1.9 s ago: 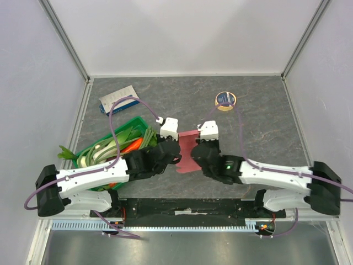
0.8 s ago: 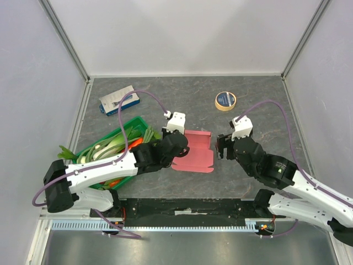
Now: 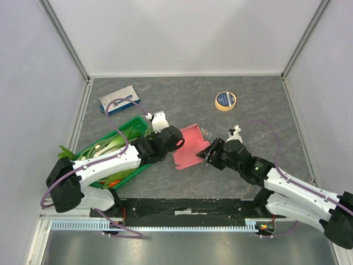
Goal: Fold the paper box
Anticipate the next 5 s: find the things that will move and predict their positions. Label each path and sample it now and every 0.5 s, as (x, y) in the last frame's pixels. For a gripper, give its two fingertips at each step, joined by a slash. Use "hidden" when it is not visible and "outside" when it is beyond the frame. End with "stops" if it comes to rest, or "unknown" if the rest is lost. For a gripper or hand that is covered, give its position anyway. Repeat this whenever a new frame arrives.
pink paper box: (189, 147) (194, 138) (203, 129) (205, 140) (207, 151) (208, 157) (209, 152) (204, 149) stops
robot's left gripper: (172, 140)/(172, 140) (163, 145)/(177, 141) (159, 142)/(174, 146) (172, 144)/(184, 147) (189, 148)/(195, 153) (191, 148)/(193, 150) (187, 145)/(187, 145) (185, 150)/(185, 150) (186, 152)/(186, 152) stops
robot's right gripper: (198, 154)/(205, 159) (196, 145)/(196, 145) (216, 131)/(216, 131) (218, 148)/(218, 148) (213, 152)/(213, 152) (212, 152)/(212, 152) (218, 140)/(232, 136) (218, 153)/(229, 154) (215, 161)/(220, 163) (209, 159)/(211, 160) (208, 160)/(210, 161)

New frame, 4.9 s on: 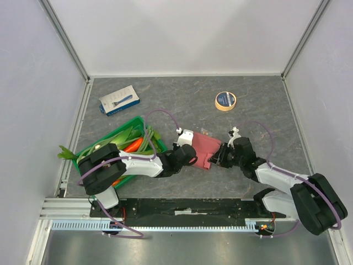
pink paper box: (203, 150) (201, 150) (202, 151) (202, 151) (201, 152) (199, 152) (191, 153) (193, 152) (202, 150) (200, 150) (199, 150)
robot's left gripper: (186, 153)/(186, 153) (185, 153)/(185, 153) (185, 154)/(185, 154) (186, 154)/(186, 154) (186, 154)/(186, 154) (184, 154)/(184, 154) (182, 156)/(182, 156) (176, 160)/(176, 160) (186, 153)/(186, 153) (179, 153)/(192, 157) (176, 149)/(182, 150)
robot's right gripper: (208, 160)/(210, 161) (206, 162)/(210, 162) (203, 163)/(210, 163) (211, 158)/(218, 161) (209, 162)/(211, 162) (207, 162)/(209, 162) (207, 162)/(207, 162) (202, 161)/(202, 161) (206, 158)/(217, 158) (222, 128)/(237, 128) (220, 135)/(233, 135)

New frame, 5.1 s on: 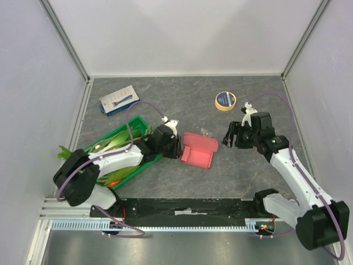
robot's left gripper: (177, 152)/(182, 153) (182, 152)/(185, 153) (183, 150)/(185, 151) (185, 151)/(186, 152) (185, 153)/(189, 154) (183, 148)/(187, 150) (181, 154)/(186, 155) (185, 156)/(188, 156) (186, 155)/(189, 156) (185, 157)/(188, 157) (186, 155)/(186, 155)
robot's right gripper: (222, 142)/(234, 142) (214, 164)/(220, 165) (211, 163)/(215, 163) (207, 159)/(212, 160) (209, 164)/(211, 164) stops

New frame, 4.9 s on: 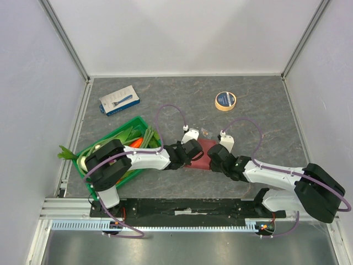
robot's left gripper: (186, 156)/(186, 156) (184, 152)/(184, 152) (180, 157)/(190, 162) (181, 160)/(184, 161) (176, 158)/(189, 163) (166, 149)/(178, 152) (157, 142)/(169, 145) stops
robot's right gripper: (211, 164)/(211, 164) (207, 162)/(207, 162) (207, 165)/(207, 165) (208, 165)/(208, 165) (204, 164)/(210, 164) (205, 149)/(219, 146) (210, 112)/(224, 112) (202, 129)/(212, 125) (203, 136)/(211, 130) (215, 131)/(218, 130) (213, 128)/(221, 126)

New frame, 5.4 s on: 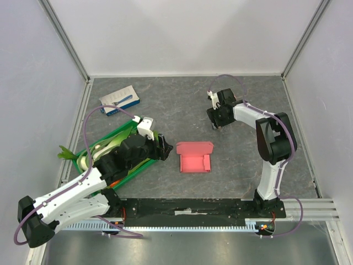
small clear plastic bag: (216, 126) (218, 125) hidden hidden hidden hidden (195, 165) (196, 166) (197, 166) (198, 166) hidden
robot's left gripper: (159, 142)/(172, 146) (159, 142)/(172, 146) (159, 142)/(171, 145) (159, 142)/(171, 145) (159, 150)/(171, 152) (166, 156)/(174, 157) (174, 166)/(181, 168) (179, 162)/(186, 164) stops
robot's right gripper: (214, 128)/(223, 124) (217, 126)/(219, 125) (221, 118)/(223, 117) (196, 135)/(197, 134) (190, 165)/(191, 164) (199, 157)/(210, 152) (213, 166)/(219, 165) (206, 164)/(210, 164) (205, 165)/(206, 165) (206, 165)/(208, 164) (207, 163)/(207, 163)

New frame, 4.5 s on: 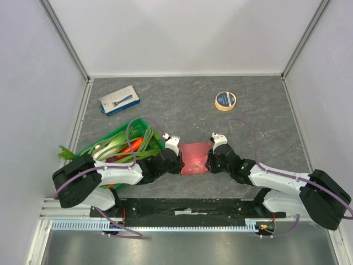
pink paper box: (195, 158) (194, 158) (195, 157) (195, 155) (196, 153) (196, 152) (196, 151) (196, 151) (196, 151) (196, 150) (200, 150)
small clear plastic bag: (198, 166) hidden hidden hidden hidden (198, 161) (198, 160) (199, 160) (199, 160) (199, 160) (202, 159)
robot's left gripper: (180, 163)/(184, 164) (180, 163)/(184, 164) (180, 162)/(183, 163) (179, 161)/(183, 162) (175, 155)/(183, 158) (163, 152)/(175, 155) (171, 145)/(182, 149) (176, 142)/(183, 146) (181, 141)/(184, 143) (182, 141)/(183, 142) (187, 140)/(187, 140)
robot's right gripper: (206, 165)/(208, 164) (207, 163)/(207, 163) (207, 161)/(207, 161) (208, 159)/(208, 159) (212, 157)/(212, 157) (202, 154)/(211, 151) (213, 141)/(220, 138) (207, 140)/(213, 136) (208, 140)/(214, 136) (209, 140)/(211, 139) (213, 141)/(213, 141)

